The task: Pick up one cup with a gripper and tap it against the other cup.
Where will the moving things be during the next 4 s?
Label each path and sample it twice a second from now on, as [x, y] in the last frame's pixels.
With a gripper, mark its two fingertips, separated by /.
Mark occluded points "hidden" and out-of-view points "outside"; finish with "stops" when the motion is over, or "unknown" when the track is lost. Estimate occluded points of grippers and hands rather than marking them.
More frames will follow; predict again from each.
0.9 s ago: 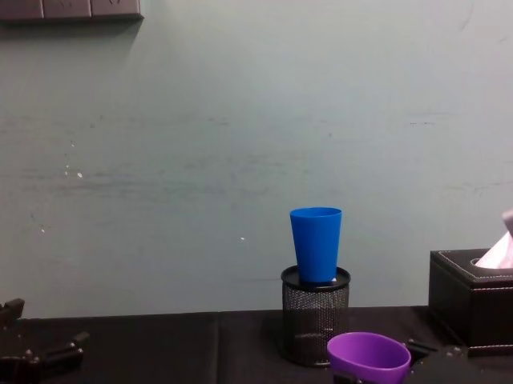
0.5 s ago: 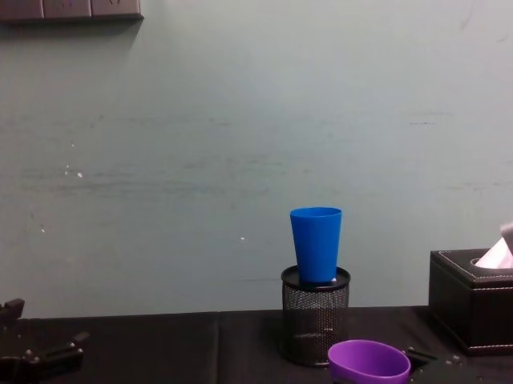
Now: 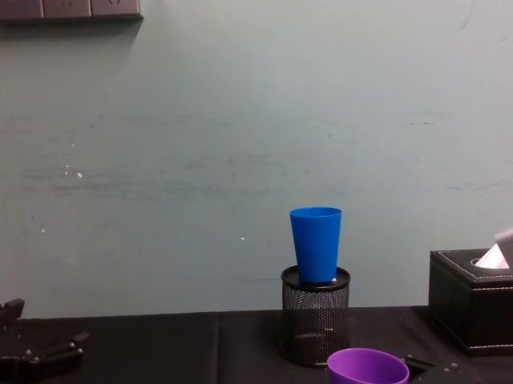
right gripper: [336, 382]/[382, 363] [333, 382]/[385, 361] [333, 376]/[384, 345] [342, 366]/[393, 330] [388, 347]/[443, 315] [434, 327]/[493, 300] [453, 318]/[511, 293] stops

